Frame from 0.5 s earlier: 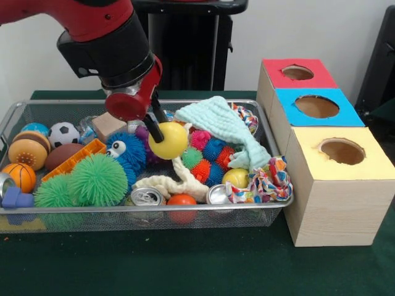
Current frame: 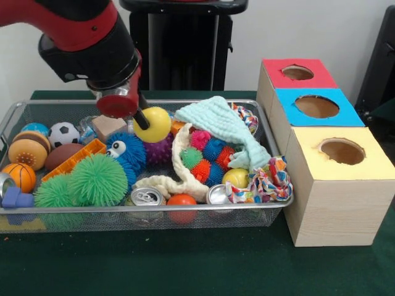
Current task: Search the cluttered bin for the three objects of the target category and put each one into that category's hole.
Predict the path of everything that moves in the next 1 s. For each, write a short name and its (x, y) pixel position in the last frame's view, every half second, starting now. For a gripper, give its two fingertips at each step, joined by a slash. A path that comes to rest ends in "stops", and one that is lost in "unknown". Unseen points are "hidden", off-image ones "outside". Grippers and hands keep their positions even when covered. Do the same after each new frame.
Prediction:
yellow ball: (152, 125) (103, 135) (68, 154)
gripper: (149, 117)/(149, 125) (101, 125)/(101, 133) (54, 153)/(54, 161)

